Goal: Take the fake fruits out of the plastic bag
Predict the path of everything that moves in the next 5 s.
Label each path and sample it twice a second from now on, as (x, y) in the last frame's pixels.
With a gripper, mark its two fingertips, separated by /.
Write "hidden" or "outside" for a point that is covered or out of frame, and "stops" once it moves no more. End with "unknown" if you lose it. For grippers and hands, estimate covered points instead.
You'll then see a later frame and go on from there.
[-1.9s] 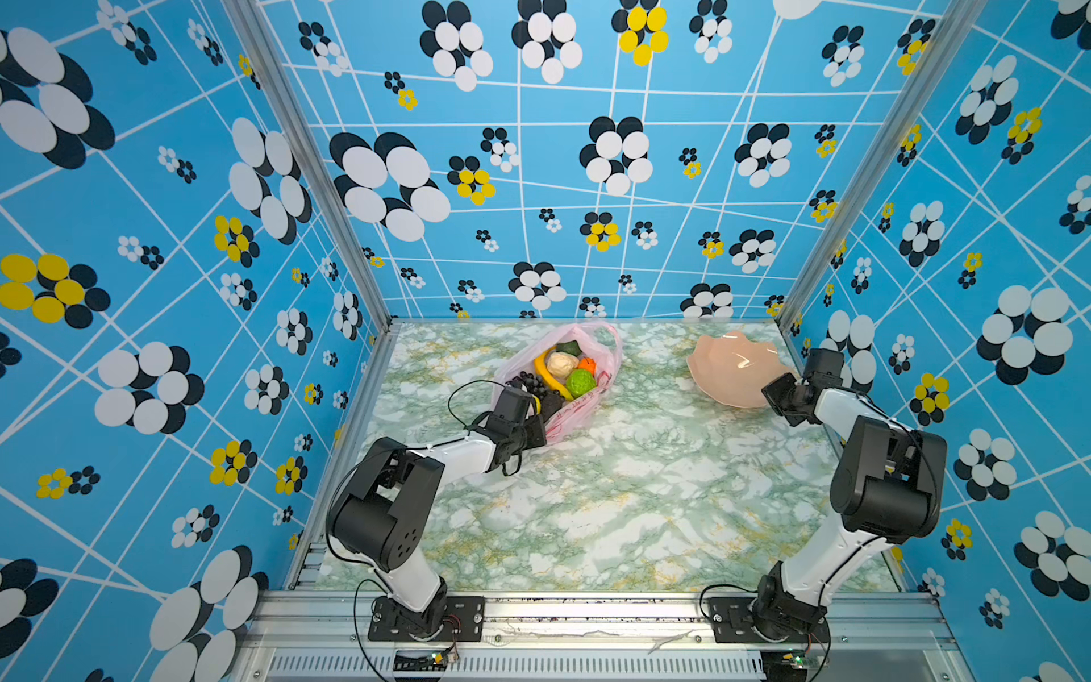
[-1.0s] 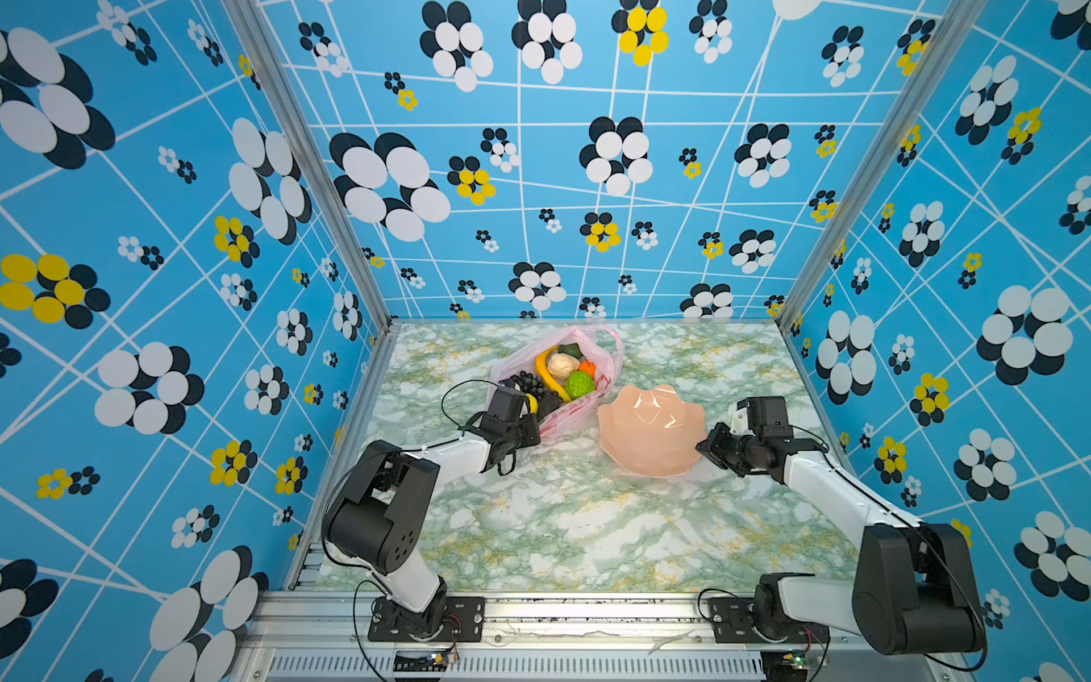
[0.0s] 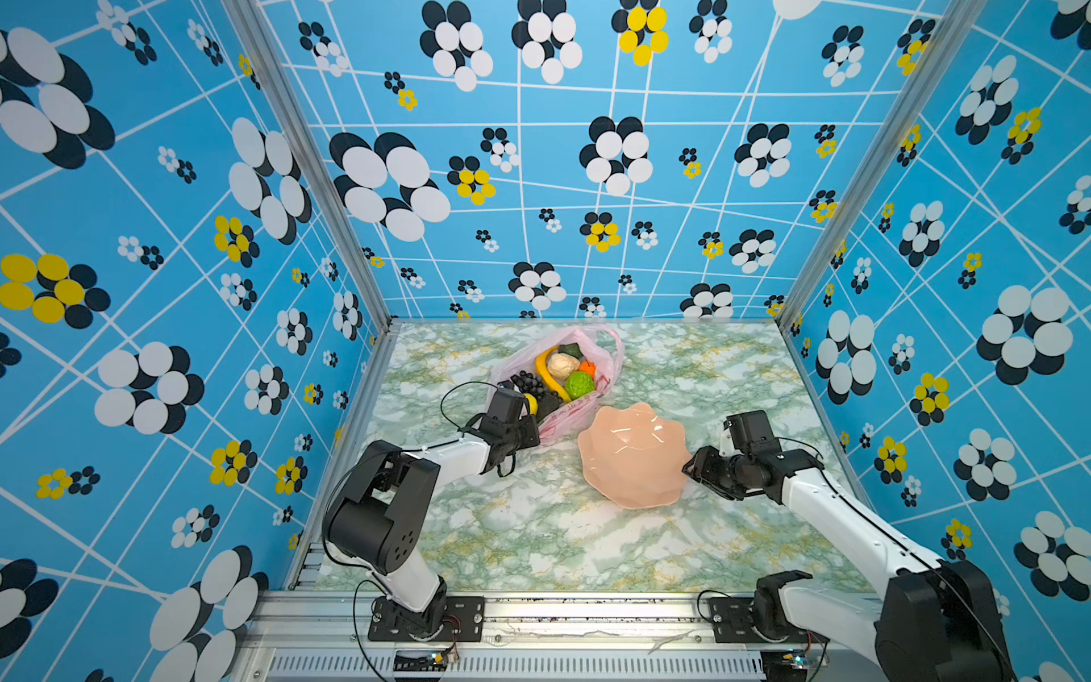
bumpy green fruit: (578, 384) (578, 387) (578, 387) (578, 387) (578, 387) (578, 387) (578, 387) (578, 387) (578, 385) (585, 375) (615, 422)
robot's right gripper: (683, 470)/(701, 480) (619, 404)/(643, 409) (575, 376)/(602, 383) (569, 375)/(596, 382) (566, 381)/(593, 388) (563, 379)/(590, 385) (564, 378)/(584, 382) (560, 383)/(589, 389) (560, 383)/(585, 388) (561, 370)/(588, 372) (599, 422)/(627, 422)

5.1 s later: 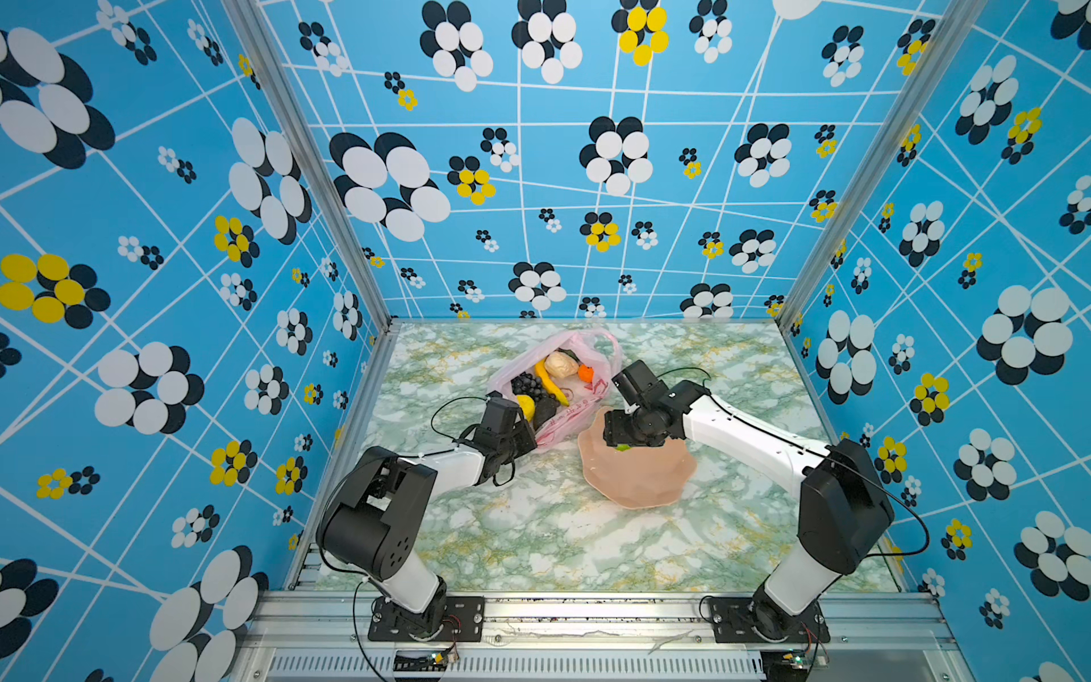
robot's right gripper: (605, 436)/(634, 436) (613, 454)/(640, 457) (618, 452)/(648, 456) (618, 455)/(654, 459) (611, 422)/(648, 423) (557, 376)/(587, 378) (543, 394)/(567, 397) (537, 405)/(558, 408) (534, 408)/(554, 411) stops

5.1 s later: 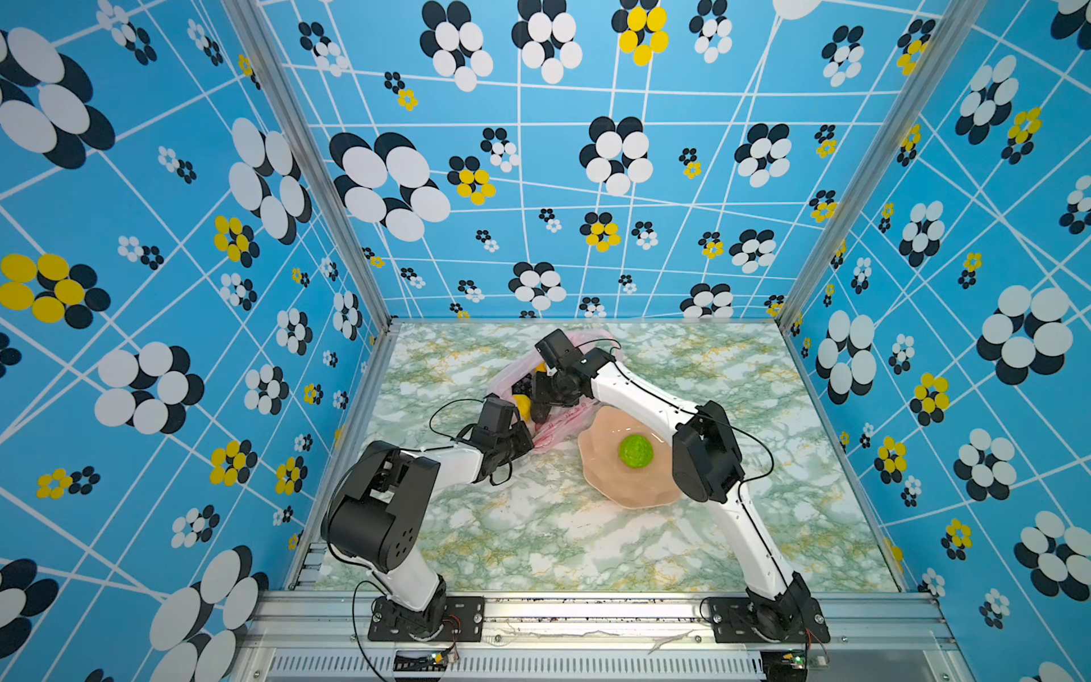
dark avocado: (540, 402) (559, 391) (606, 419) (654, 459) (661, 468) (661, 464) stops
robot's left gripper: (527, 439)/(528, 439) (526, 439)/(527, 439) (527, 439)/(528, 439) (527, 441)/(528, 440) (527, 441)/(528, 440) (527, 441)/(528, 440) (527, 441)/(528, 440) (527, 441)/(528, 440) (527, 442)/(528, 441) (518, 451)/(529, 443) (485, 437)/(514, 421)
robot's right gripper: (531, 397)/(549, 399) (546, 382)/(565, 382) (591, 406)/(611, 405) (648, 452)/(669, 452) (652, 460)/(673, 461) (653, 455)/(673, 457) (647, 451)/(666, 453) (645, 450)/(669, 452) (634, 426)/(663, 429) (560, 394)/(586, 394) (534, 395)/(560, 397)

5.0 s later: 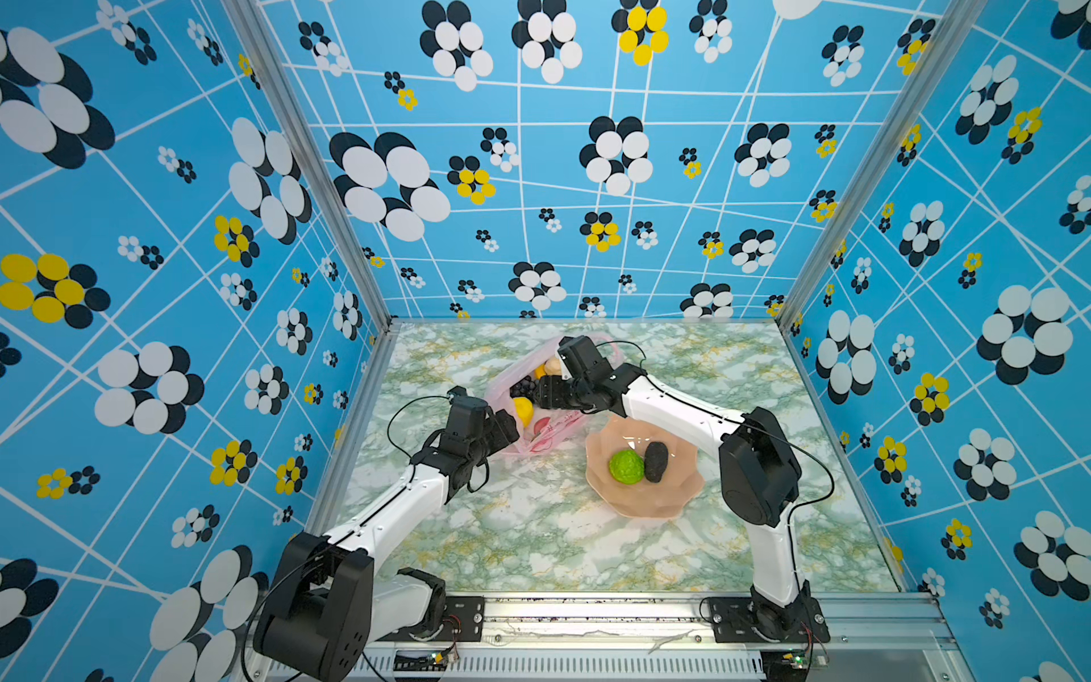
yellow lemon: (522, 411) (522, 411) (519, 413) (521, 415) (526, 418) (530, 419) (551, 418) (587, 430) (633, 472) (649, 493) (645, 492)
robot's left gripper: (485, 437)/(514, 421) (488, 413)/(517, 398) (481, 421)/(492, 413) (492, 420)/(497, 416) (496, 424)/(499, 422) stops
robot's right gripper: (534, 395)/(560, 397) (530, 401)/(556, 402) (519, 406)/(545, 407) (505, 402)/(533, 400) (513, 410)/(534, 407) (518, 415)/(537, 411) (527, 400)/(546, 396) (574, 421)/(595, 415) (620, 461)/(642, 455) (634, 484)/(656, 480) (632, 482)/(654, 478)

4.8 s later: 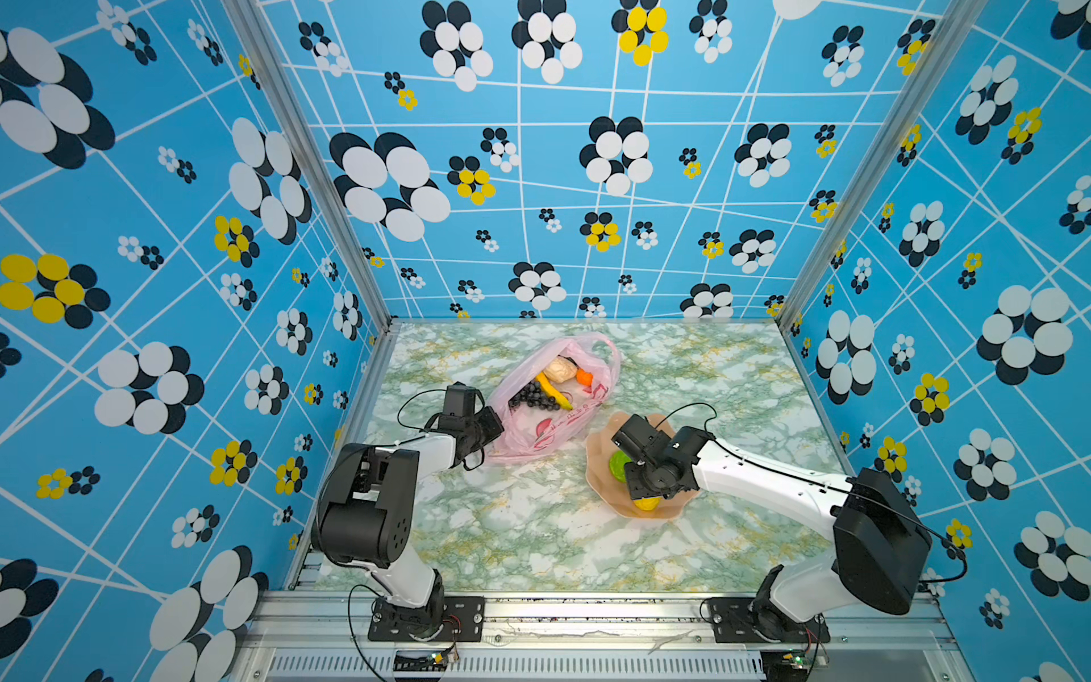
robot's right gripper: (633, 485)/(654, 481) (629, 479)/(656, 475) (620, 458)/(653, 453) (583, 406)/(614, 400) (556, 377)/(585, 372) (541, 368)/(569, 361) (542, 361)/(571, 354) (544, 364)/(570, 358) (549, 369)/(572, 365) (548, 375)/(578, 371) (536, 372)/(567, 367)

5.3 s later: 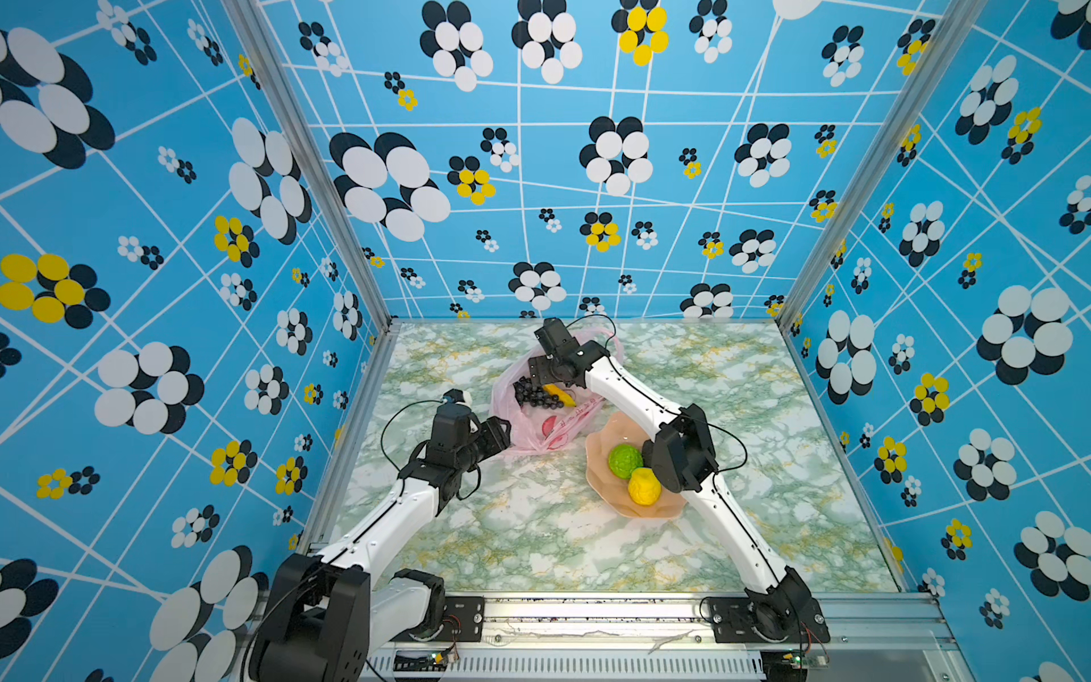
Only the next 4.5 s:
robot's left gripper: (490, 435)/(510, 425) (493, 420)/(525, 407) (509, 427)/(509, 427) (506, 441)/(506, 441) stops
robot's right gripper: (535, 371)/(566, 365) (536, 370)/(568, 365) (538, 369)/(569, 364) (525, 372)/(557, 367) (527, 374)/(558, 373) (542, 388)/(573, 386) (536, 373)/(568, 380) (543, 377)/(567, 385) (535, 377)/(558, 382) (535, 390)/(560, 392)

